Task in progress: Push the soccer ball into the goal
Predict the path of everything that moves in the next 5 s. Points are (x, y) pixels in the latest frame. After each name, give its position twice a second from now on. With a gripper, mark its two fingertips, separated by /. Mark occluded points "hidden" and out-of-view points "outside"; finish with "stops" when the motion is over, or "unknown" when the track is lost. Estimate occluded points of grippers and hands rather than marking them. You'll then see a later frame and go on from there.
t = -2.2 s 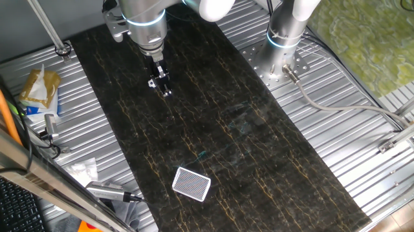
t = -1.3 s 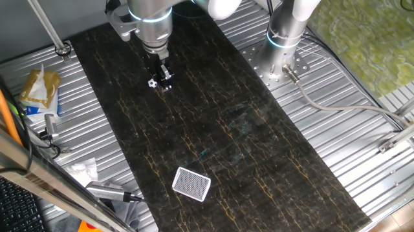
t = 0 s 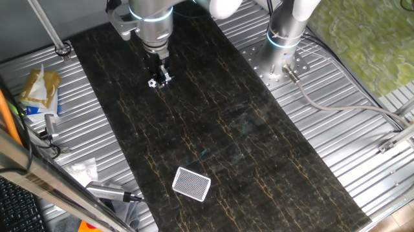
gripper: (160, 85)/(159, 85) (161, 87)/(158, 84) (162, 88)/(153, 79) (162, 88)/(148, 73) (159, 86)/(145, 72) (157, 84)/(143, 71) (154, 83)/(140, 70) (149, 84)/(134, 71) (147, 85)/(132, 72) stops

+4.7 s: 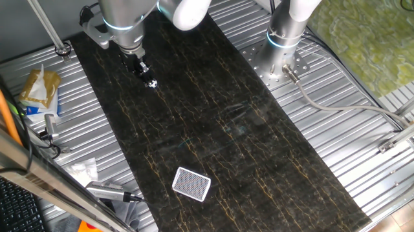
gripper: (146, 85)/(131, 72) (146, 83)/(131, 70) (150, 81)/(135, 69) (151, 82)/(136, 69) (152, 82)/(137, 70) (152, 84)/(138, 72) (152, 85)/(138, 74) (152, 87)/(138, 75) (151, 88)/(137, 76) stops

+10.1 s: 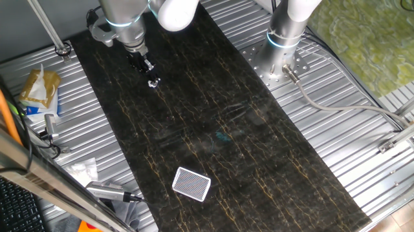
gripper: (153, 84)/(140, 74) (157, 84)/(143, 74) (158, 86)/(146, 75) (160, 88)/(147, 78) (160, 91)/(148, 80) (160, 93)/(148, 82) (160, 95)/(148, 84) (160, 98)/(149, 87) (160, 101)/(149, 89) (160, 104)/(149, 92) (159, 104)/(148, 92)

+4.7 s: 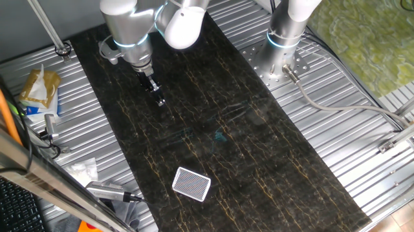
small black-and-white soccer ball: hidden hidden hidden hidden (154, 89) (154, 92) (153, 97) (152, 105) (151, 110) (149, 112) (148, 114)
gripper: (160, 104)/(149, 92) (159, 104)/(148, 92) (159, 99)/(147, 87) (161, 95)/(150, 83) (162, 95)/(152, 84) (162, 100)/(153, 88) (163, 106)/(154, 94) (163, 110)/(154, 97) (163, 113)/(153, 100) (161, 117)/(152, 104) (159, 122)/(149, 108)

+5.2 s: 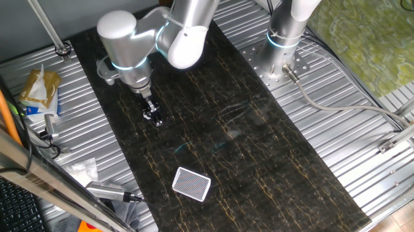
small black-and-white soccer ball: (148, 115) (150, 121) (153, 127) (153, 130) (153, 130) (155, 131) (156, 132) (159, 134) (162, 136) (164, 139) (165, 139)
gripper: (158, 124)/(148, 110) (158, 129)/(148, 115) (158, 135)/(149, 120) (158, 136)/(149, 121) (157, 137)/(149, 122) (154, 141)/(147, 126) (155, 145)/(148, 129) (160, 148)/(153, 131) (161, 149)/(155, 132) stops

